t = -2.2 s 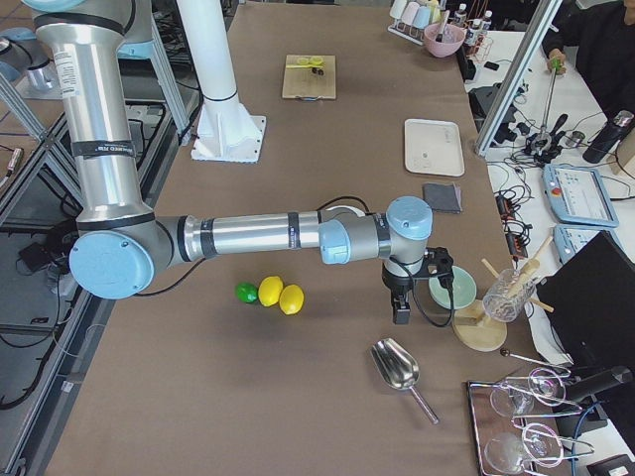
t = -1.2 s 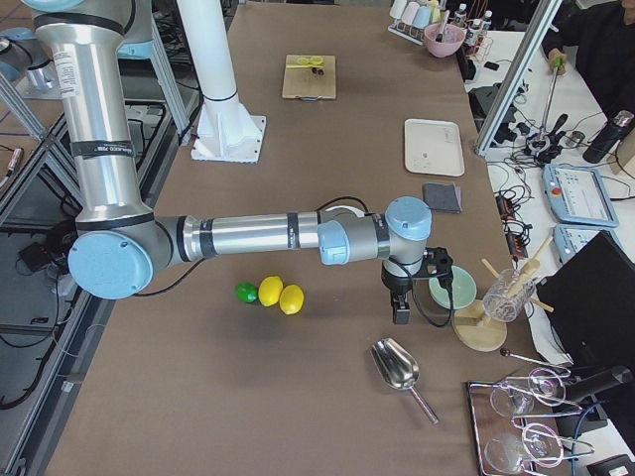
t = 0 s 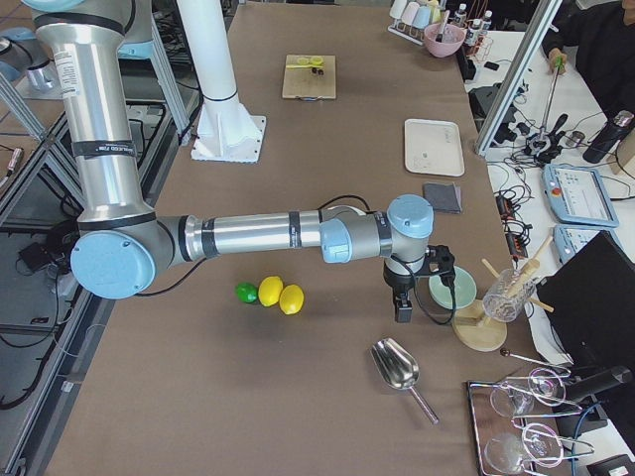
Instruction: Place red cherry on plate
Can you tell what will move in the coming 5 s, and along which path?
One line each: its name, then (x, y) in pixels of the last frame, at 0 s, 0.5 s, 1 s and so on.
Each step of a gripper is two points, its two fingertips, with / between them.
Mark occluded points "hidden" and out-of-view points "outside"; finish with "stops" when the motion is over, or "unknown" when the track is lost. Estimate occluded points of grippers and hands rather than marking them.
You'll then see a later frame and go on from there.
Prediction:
robot's right gripper: (394, 286)/(399, 318) (394, 286)/(399, 318) (395, 285)/(399, 318) (395, 285)/(400, 317) (396, 284)/(400, 317) (396, 284)/(400, 317) (397, 277)/(401, 309) (395, 243)/(400, 271) (377, 225)/(383, 251) (353, 232)/(361, 256) (346, 242)/(352, 262)

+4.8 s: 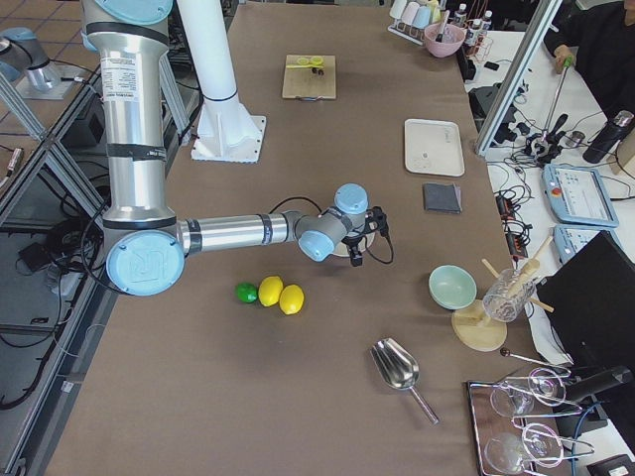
round cream plate: (344, 231) (343, 227) (342, 224) (346, 200) (356, 158) (352, 143) (348, 134) stops
robot's left gripper: outside/(380, 1) outside/(380, 1) outside/(380, 1) outside outside outside/(380, 0) outside/(380, 0) outside/(381, 0) outside (372, 1)/(373, 6) (351, 14)/(351, 19)
robot's right gripper: (346, 238)/(354, 261) (348, 250)/(351, 259) (351, 251)/(352, 253) (354, 229)/(354, 231) (364, 176)/(364, 178) (354, 151)/(354, 152) (350, 149)/(350, 150) (348, 149)/(348, 153) (354, 138)/(354, 157) (374, 143)/(374, 165) (387, 162)/(389, 185)

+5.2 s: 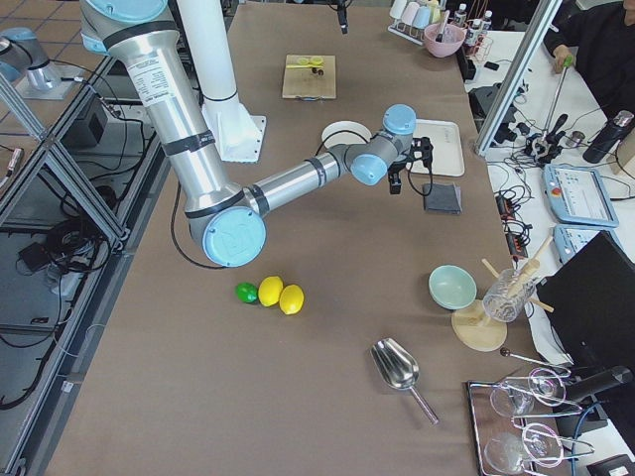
pair of dark red cherries: (317, 71) (317, 71) (317, 71) (317, 71) (317, 71) (318, 70) (322, 63) (337, 77) (349, 96) (350, 119) (352, 125)
robot's left gripper: (344, 24)/(343, 30) (332, 43)/(329, 51) (322, 55)/(317, 64) (321, 63)/(316, 71) (321, 68)/(318, 74) (320, 69)/(319, 70) (324, 60)/(324, 61) (341, 64)/(341, 64) (352, 94)/(352, 95) (354, 116)/(354, 117) (355, 119)/(355, 120)

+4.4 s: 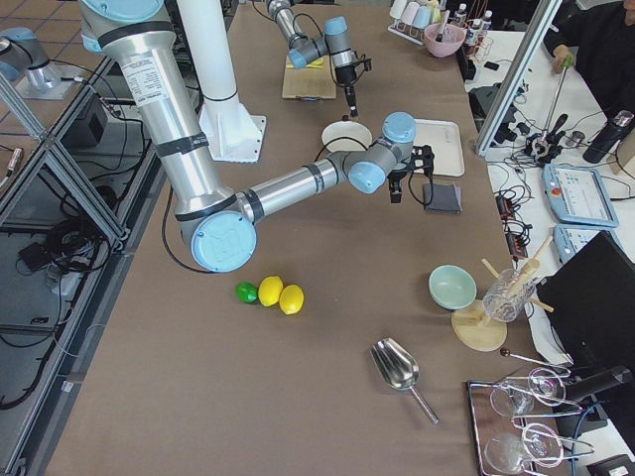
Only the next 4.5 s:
pair of dark red cherries: (349, 118) (351, 124) (353, 130) (355, 137) stops
robot's left gripper: (354, 114)/(353, 114) (355, 118)/(355, 119) (354, 116)/(355, 119) (377, 90)/(378, 94) (394, 37)/(389, 45) (386, 9)/(380, 20) outside/(374, 5) outside outside outside
robot's right gripper: (391, 175)/(394, 200) (391, 173)/(394, 198) (392, 171)/(394, 195) (395, 181)/(397, 207) (395, 216)/(401, 243) (397, 258)/(404, 288) (388, 284)/(395, 316) (377, 293)/(382, 325) stops

